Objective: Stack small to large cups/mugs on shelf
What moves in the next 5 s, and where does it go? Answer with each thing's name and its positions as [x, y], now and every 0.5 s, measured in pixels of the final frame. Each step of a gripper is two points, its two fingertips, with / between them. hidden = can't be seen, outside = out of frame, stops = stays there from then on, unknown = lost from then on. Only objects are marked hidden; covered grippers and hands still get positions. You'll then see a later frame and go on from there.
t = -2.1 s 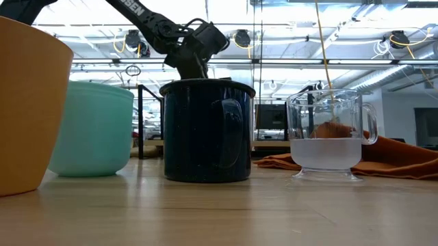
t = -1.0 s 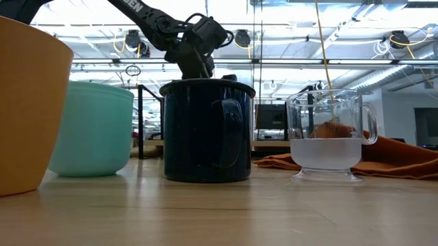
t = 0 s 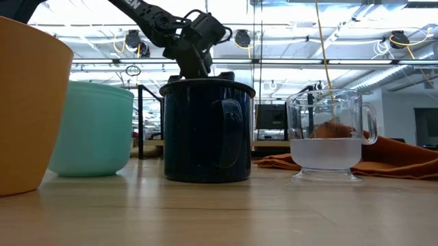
robot's left gripper: [198, 102]/[223, 102] [200, 102]/[225, 102] [202, 103]/[227, 102] [205, 101]/[229, 100] [204, 108]/[227, 106] [203, 107]/[227, 106] [204, 108]/[228, 106] [201, 114]/[225, 112] [205, 104]/[228, 102] [202, 104]/[226, 103] [192, 110]/[216, 110]

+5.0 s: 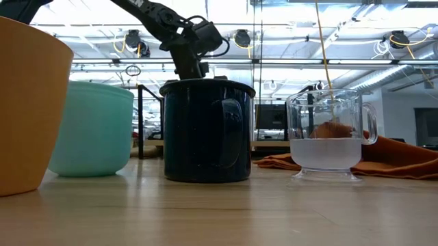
robot's left gripper: [192, 110]/[216, 110] [194, 109]/[218, 108] [196, 110]/[220, 109] [194, 110]/[219, 110] [195, 113]/[220, 115] [194, 120]/[220, 124] [196, 127]/[222, 130] [194, 129]/[220, 133] [193, 130]/[220, 136] [196, 130]/[224, 136] [202, 117]/[232, 118]

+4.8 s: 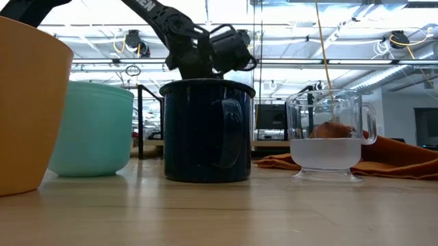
orange plastic cup: [21, 105] [21, 105] [21, 105] [21, 105] [21, 105] [21, 105] [21, 105] [21, 105] [21, 105] [14, 103] [12, 105]
robot's left gripper: [198, 127]/[228, 132] [207, 82]/[233, 76] [200, 31]/[217, 4] [133, 23]/outside outside outside outside outside outside outside outside

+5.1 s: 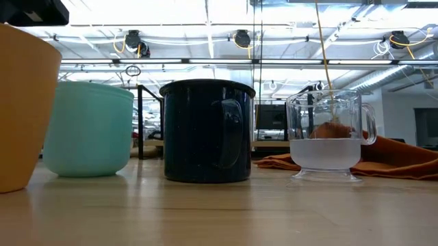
orange plastic cup: [12, 106] [10, 105] [9, 80] [8, 55] [7, 31] [78, 36] [150, 41] [187, 43] [198, 41] [209, 28] [216, 17]
robot's left gripper: outside outside outside outside outside [122, 10]/[122, 10] [167, 29]/[167, 29] [178, 32]/[178, 32] [189, 29]/[189, 29] [191, 24]/[191, 24] [200, 8]/[200, 8]
robot's right gripper: outside outside outside outside outside outside outside [282, 18]/[274, 40] [270, 14]/[263, 37] [270, 9]/[263, 33] [270, 7]/[262, 30]

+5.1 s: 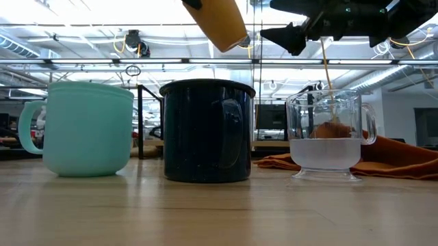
orange plastic cup: [217, 15] [208, 30] [213, 15] [223, 11] [234, 8] [240, 6] [239, 8] [241, 8] stops
robot's left gripper: [199, 9]/[199, 9] [194, 23]/[194, 23] [198, 6]/[198, 6] [214, 6]/[214, 6] outside outside outside outside outside stops
robot's right gripper: [270, 6]/[262, 30] [271, 4]/[262, 30] [276, 5]/[263, 31] [276, 10]/[264, 35] [276, 12]/[264, 36] outside/[264, 21] [261, 2]/[247, 30] [255, 4]/[239, 32] [245, 9]/[229, 38] [241, 10]/[229, 33] [240, 10]/[229, 32]

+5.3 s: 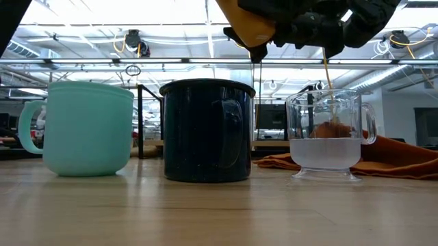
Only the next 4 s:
orange plastic cup: [244, 8] [244, 8] [242, 10] [244, 7] [246, 4] [258, 1] [272, 0] [277, 0] hidden
robot's left gripper: [229, 0]/[228, 0] [235, 5]/[230, 4] [238, 10]/[228, 7] outside outside outside outside outside outside
robot's right gripper: [240, 10]/[229, 31] [240, 10]/[229, 31] [240, 9]/[229, 31] [240, 3]/[228, 24] [240, 4]/[228, 25] outside/[233, 6] outside outside outside

